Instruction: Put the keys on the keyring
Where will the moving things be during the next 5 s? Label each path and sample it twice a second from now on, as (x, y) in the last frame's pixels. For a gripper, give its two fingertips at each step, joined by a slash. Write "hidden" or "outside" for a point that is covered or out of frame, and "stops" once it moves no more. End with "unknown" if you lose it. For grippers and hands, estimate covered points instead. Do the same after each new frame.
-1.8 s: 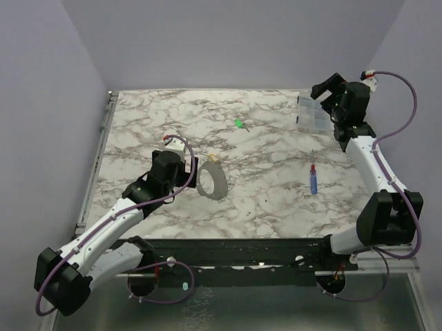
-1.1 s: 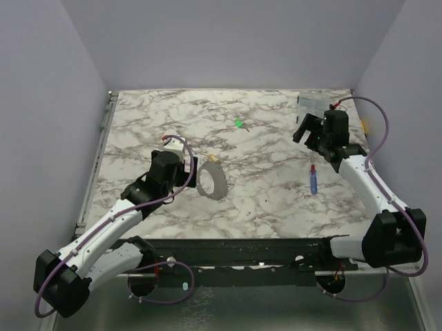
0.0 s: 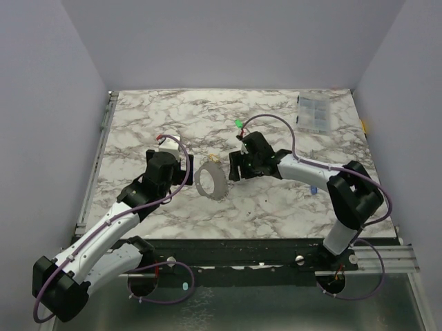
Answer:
large metal keyring disc: (212, 181) (212, 181) (212, 181) (211, 178) (219, 175) (223, 176) (226, 188) (231, 197) (236, 199) (235, 202) (229, 209)
robot's left gripper: (164, 164)/(190, 168) (165, 164)/(190, 168) (166, 164)/(191, 169) (166, 164)/(191, 169) (170, 164)/(194, 170) (185, 159)/(206, 171) (212, 170)/(219, 186) (225, 184)/(226, 192) (232, 198)/(232, 205) (228, 187)/(229, 198) (229, 182)/(232, 201)
robot's right gripper: (230, 178)/(243, 174) (226, 178)/(235, 175) (225, 176)/(230, 175) (226, 175)/(226, 175) (229, 170)/(229, 170) (231, 159)/(231, 159) (235, 181)/(235, 181) (239, 192)/(239, 192) (237, 183)/(237, 183) (235, 188)/(235, 188) (234, 197)/(234, 197)

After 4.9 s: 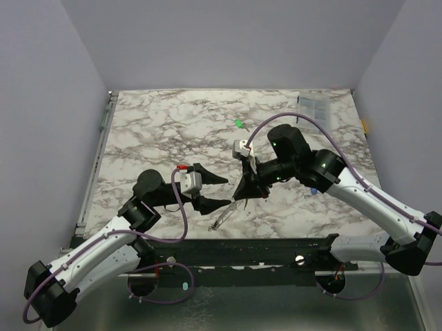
large metal keyring disc: (229, 208) (231, 210) (234, 210) (233, 209) (231, 208) (229, 205) (228, 203) (228, 204) (228, 203) (230, 199) (243, 198)
robot's left gripper: (228, 181)/(231, 201) (232, 186)/(233, 206) (233, 190)/(233, 203) (233, 198)/(233, 198) (230, 196)/(230, 196) (227, 193)/(227, 193) (225, 192)/(225, 192) (224, 191)/(224, 191) (223, 188)/(225, 196) (221, 181)/(225, 198) (220, 181)/(224, 196)
robot's right gripper: (234, 197)/(234, 197) (232, 196)/(232, 196) (230, 198)/(230, 198) (230, 199)/(230, 198) (229, 196)/(230, 180) (229, 192)/(229, 184) (226, 192)/(226, 186) (224, 190)/(224, 188) (224, 191)/(224, 191) (233, 185)/(233, 185) (249, 190)/(249, 190)

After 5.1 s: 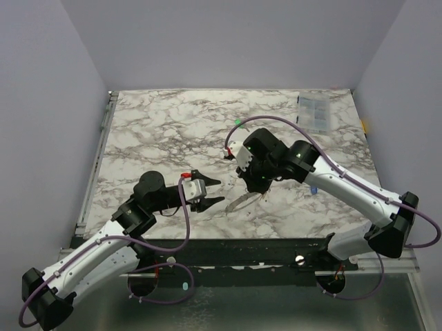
large metal keyring disc: (247, 198) (235, 209) (234, 211) (236, 212) (240, 212) (228, 210) (224, 200) (217, 192) (219, 191) (220, 194) (218, 197)
robot's left gripper: (221, 182)/(225, 197) (231, 194)/(231, 203) (233, 196)/(234, 202) (234, 197)/(235, 201) (235, 200)/(235, 200) (225, 201)/(225, 201) (220, 195)/(220, 195) (215, 185)/(215, 185) (218, 185)/(218, 185) (217, 184)/(217, 184) (213, 190)/(213, 190)
robot's right gripper: (249, 189)/(249, 189) (241, 198)/(241, 198) (236, 199)/(236, 199) (235, 200)/(235, 200) (235, 200)/(235, 200) (231, 193)/(238, 173) (232, 174)/(245, 158) (226, 171)/(240, 157) (216, 199)/(222, 181) (236, 135)/(255, 131) (241, 134)/(257, 132)

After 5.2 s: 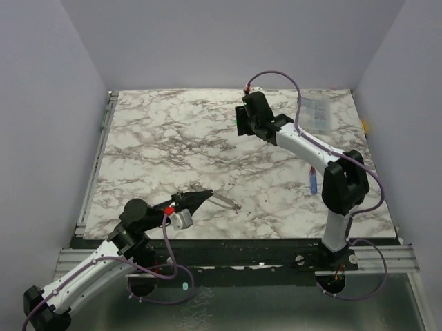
green-tagged key: (241, 125) (241, 125) (241, 125) (241, 125) (240, 125) (241, 131) (247, 164) (251, 185) (251, 185) (251, 185) (249, 180)
robot's right gripper: (240, 128)/(255, 126) (244, 119)/(254, 120) (243, 121)/(251, 124) (240, 122)/(246, 124) (241, 123)/(242, 123) (243, 129)/(243, 129) (249, 163)/(249, 163) (251, 181)/(256, 180) (250, 182)/(256, 180) (254, 181)/(256, 181) (255, 182)/(255, 182)

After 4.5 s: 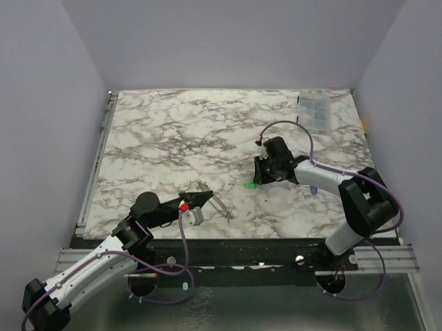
large metal keyring disc: (215, 201) (218, 206) (220, 211) (222, 216) (222, 219) stops
green-tagged key: (251, 185) (249, 180) (247, 176) (245, 173) (238, 198) (236, 203) (231, 212) (230, 214) stops
robot's left gripper: (214, 193)/(214, 193) (214, 193)/(214, 193) (217, 199)/(217, 199) (221, 207)/(221, 207) (222, 213)/(222, 213) stops
robot's right gripper: (254, 181)/(256, 181) (255, 182)/(255, 182) (253, 172)/(253, 172) (248, 164)/(248, 164) (240, 190)/(240, 190) (238, 196)/(238, 196) (232, 207)/(232, 207) (230, 211)/(230, 211) stops

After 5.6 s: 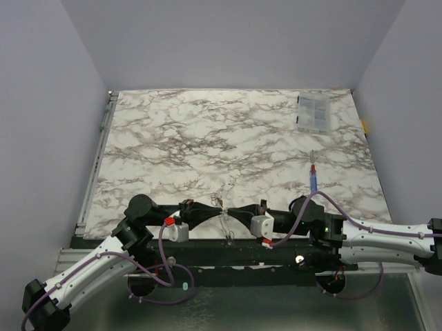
large metal keyring disc: (224, 219) (224, 219) (223, 219) (222, 219) (220, 214) (212, 207) (208, 204) (204, 203) (205, 203) (208, 203) (211, 201)
green-tagged key: (227, 214) (225, 214) (230, 224) (236, 238) (236, 239) (234, 239) hidden hidden hidden hidden (245, 201)
yellow-tagged key: (221, 203) (221, 202) (220, 202) (219, 201) (213, 198) hidden hidden hidden hidden hidden hidden
robot's left gripper: (222, 211)/(222, 211) (222, 211)/(222, 211) (224, 215)/(224, 215) (221, 211)/(221, 211) (218, 206)/(218, 206) (210, 198)/(210, 198) (207, 195)/(207, 195) stops
robot's right gripper: (227, 211)/(227, 211) (225, 211)/(225, 211) (223, 211)/(223, 211) (231, 194)/(239, 180) (243, 220)/(258, 211) (239, 241)/(253, 228) (232, 243)/(245, 229) (239, 233)/(239, 233) (242, 220)/(242, 220) (245, 196)/(245, 196) (244, 185)/(260, 182)

